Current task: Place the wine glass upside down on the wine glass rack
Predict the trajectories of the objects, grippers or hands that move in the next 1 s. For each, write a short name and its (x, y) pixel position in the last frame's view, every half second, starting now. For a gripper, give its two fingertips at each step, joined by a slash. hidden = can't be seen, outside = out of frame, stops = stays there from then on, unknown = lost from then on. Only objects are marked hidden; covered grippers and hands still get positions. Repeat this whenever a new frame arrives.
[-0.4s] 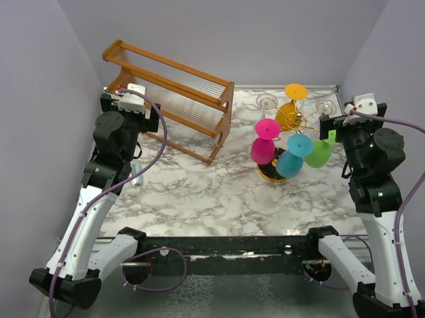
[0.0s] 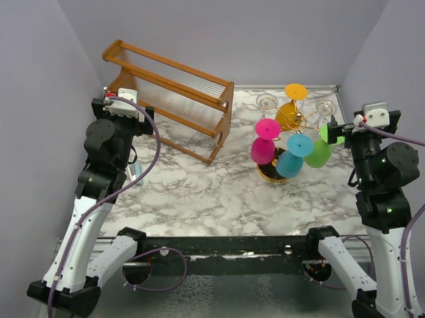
robot's left gripper: (115, 102)/(147, 107) (113, 96)/(146, 101) (119, 108)/(151, 115)
robot's right gripper: (334, 114)/(373, 107) (327, 121)/(364, 111) (326, 124)/(362, 114)

